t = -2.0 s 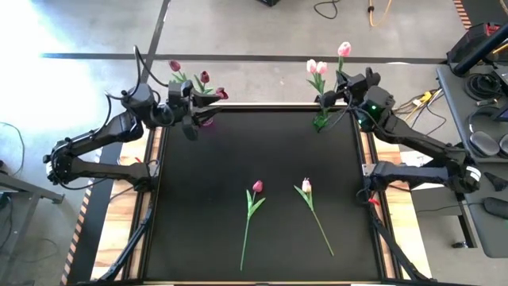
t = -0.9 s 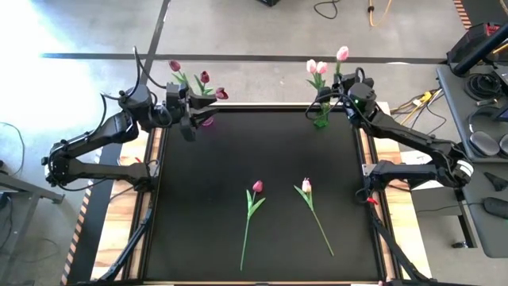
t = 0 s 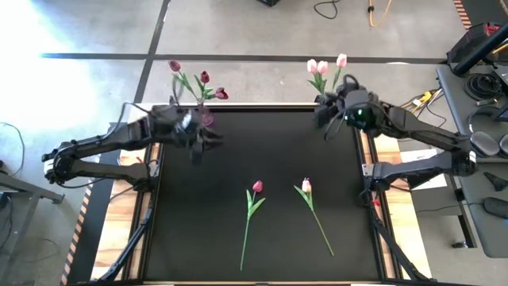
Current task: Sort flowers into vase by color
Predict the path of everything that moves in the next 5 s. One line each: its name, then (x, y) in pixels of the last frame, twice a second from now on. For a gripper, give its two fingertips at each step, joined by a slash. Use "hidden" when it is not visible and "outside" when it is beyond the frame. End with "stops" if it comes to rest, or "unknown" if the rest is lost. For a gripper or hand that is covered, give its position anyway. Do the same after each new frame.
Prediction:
dark red tulip: (251, 219) (251, 219) (251, 219) (251, 219) (249, 216) (236, 182) (215, 119) (180, 79) (184, 69) (188, 74) (191, 78)
robot's left gripper: (222, 138)/(223, 143) (231, 183)/(232, 184) (250, 203)/(252, 204) (250, 197)/(258, 201) (252, 197)/(255, 199) (248, 166)/(248, 166) (216, 99)/(216, 99) (175, 66)/(175, 66) (179, 52)/(179, 52) (185, 52)/(185, 52) (191, 62)/(191, 62)
robot's right gripper: (319, 96)/(324, 93) (312, 124)/(312, 124) (311, 124)/(311, 124) (314, 123)/(314, 123) (316, 121)/(316, 121) (317, 117)/(317, 117) (316, 107)/(316, 107) (307, 99)/(307, 99) (299, 102)/(299, 102) stops

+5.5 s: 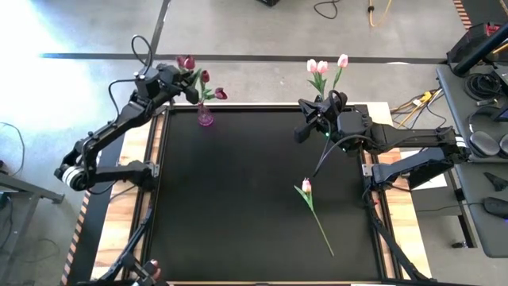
dark red tulip: (194, 83) (194, 91) (192, 96) stops
pink and white tulip: (314, 212) (314, 212) (314, 212) (314, 212) (314, 212) (314, 212) (314, 212) (314, 212) (305, 188) (310, 121) (327, 81)
robot's left gripper: (194, 73)/(197, 75) (193, 80)/(196, 82) (188, 87)/(192, 90) (179, 93)/(188, 101) (178, 113)/(184, 120) (181, 125)/(182, 130) (186, 127)/(186, 127) stops
robot's right gripper: (299, 101)/(299, 100) (299, 101)/(299, 101) (299, 100)/(299, 100) (300, 99)/(301, 98) (302, 135)/(303, 135) (313, 182)/(313, 181) (314, 199)/(320, 195) (306, 205)/(313, 201) (301, 189)/(301, 188) (304, 111)/(305, 110) (325, 72)/(325, 72)

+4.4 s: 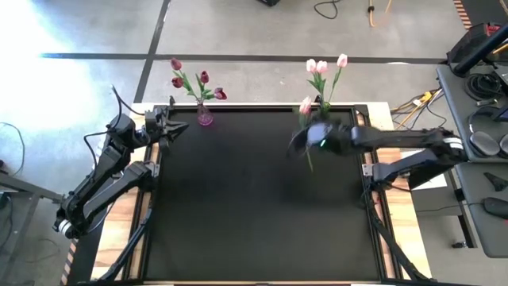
pink and white tulip: (306, 130) (326, 83) (330, 71) (328, 76) (330, 84) (329, 93) (330, 95) stops
robot's left gripper: (189, 126)/(189, 126) (189, 125)/(189, 125) (189, 124)/(189, 124) (188, 123)/(188, 123) (188, 123)/(188, 123) (189, 123)/(189, 123) (188, 122)/(188, 122) (188, 122)/(188, 122) (188, 122)/(188, 122) (194, 123)/(194, 123) (211, 124)/(211, 124)
robot's right gripper: (301, 126)/(302, 126) (322, 76)/(322, 76) (330, 62)/(330, 62) (327, 67)/(327, 67) (331, 73)/(331, 73) (331, 83)/(331, 83) (331, 89)/(331, 89) (330, 92)/(331, 92) (323, 95)/(332, 93) (330, 104)/(333, 103) (314, 123)/(314, 123)

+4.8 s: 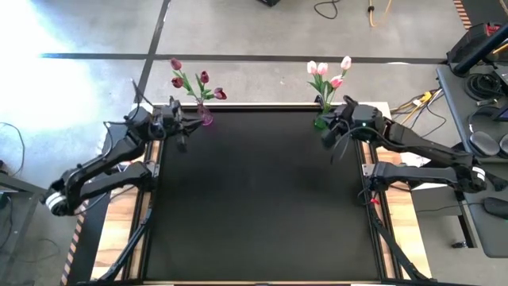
robot's left gripper: (204, 121)/(204, 121) (217, 133)/(217, 133) (213, 144)/(213, 144) (210, 146)/(210, 146) (207, 148)/(207, 148) (199, 149)/(199, 149) (200, 152)/(200, 152) (203, 152)/(203, 152) stops
robot's right gripper: (320, 116)/(320, 116) (314, 133)/(314, 133) (317, 139)/(317, 139) (322, 144)/(322, 144) (325, 152)/(325, 152) (321, 152)/(321, 152) stops

